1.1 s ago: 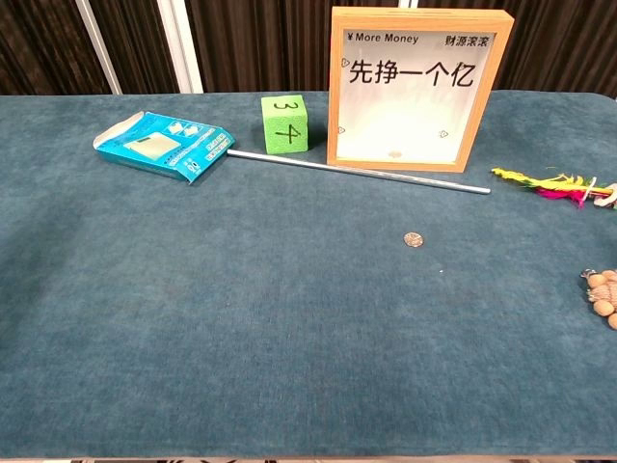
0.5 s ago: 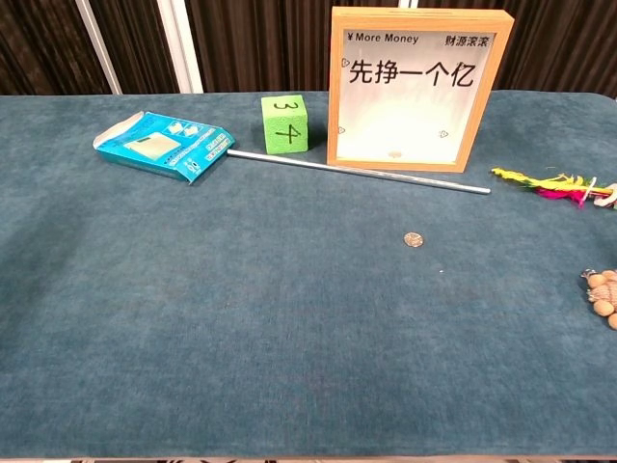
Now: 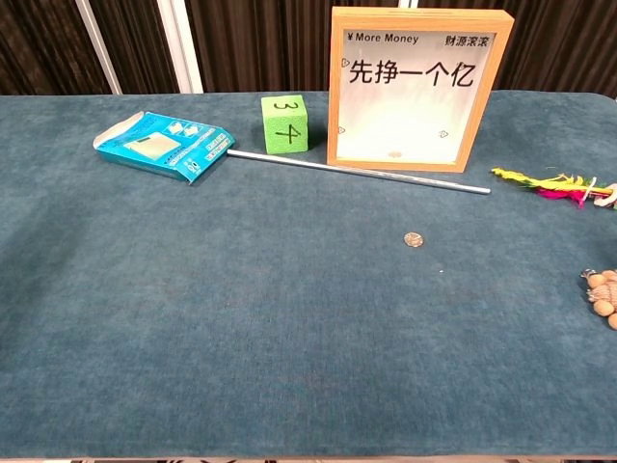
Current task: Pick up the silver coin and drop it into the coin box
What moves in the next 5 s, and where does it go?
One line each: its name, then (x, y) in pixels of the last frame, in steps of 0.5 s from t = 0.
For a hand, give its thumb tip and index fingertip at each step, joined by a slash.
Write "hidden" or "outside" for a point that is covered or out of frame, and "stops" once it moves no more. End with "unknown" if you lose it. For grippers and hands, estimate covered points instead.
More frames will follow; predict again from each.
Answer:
silver coin: (414, 239) (414, 239) (414, 239) (414, 239) (414, 239) (414, 239) (417, 240) (428, 245) (434, 237) (454, 189) (498, 58)
robot hand with orange fingertips: outside (615, 211)/(598, 161) (511, 235)/(490, 190) (463, 252)/(448, 221) (425, 251)/(413, 223) (412, 253)/(404, 231) (418, 252)/(412, 237) (423, 251)/(423, 243) (427, 242)/(433, 235) (447, 194)/(454, 186) (492, 65)/(498, 55)

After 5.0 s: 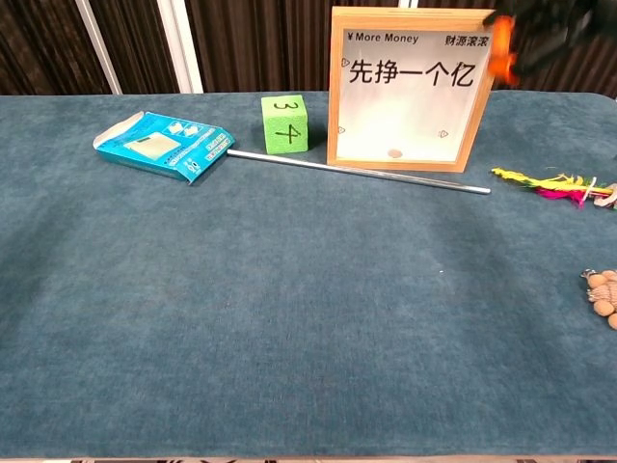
silver coin: (498, 58) hidden hidden hidden hidden hidden hidden (429, 4) (417, 60) (401, 147) (400, 153)
robot hand with orange fingertips: (492, 65)/(498, 55) outside outside outside (437, 1)/(439, 0) (433, 3)/(432, 0) (431, 5)/(428, 0) (431, 5)/(425, 0) (432, 4)/(424, 0) outside outside

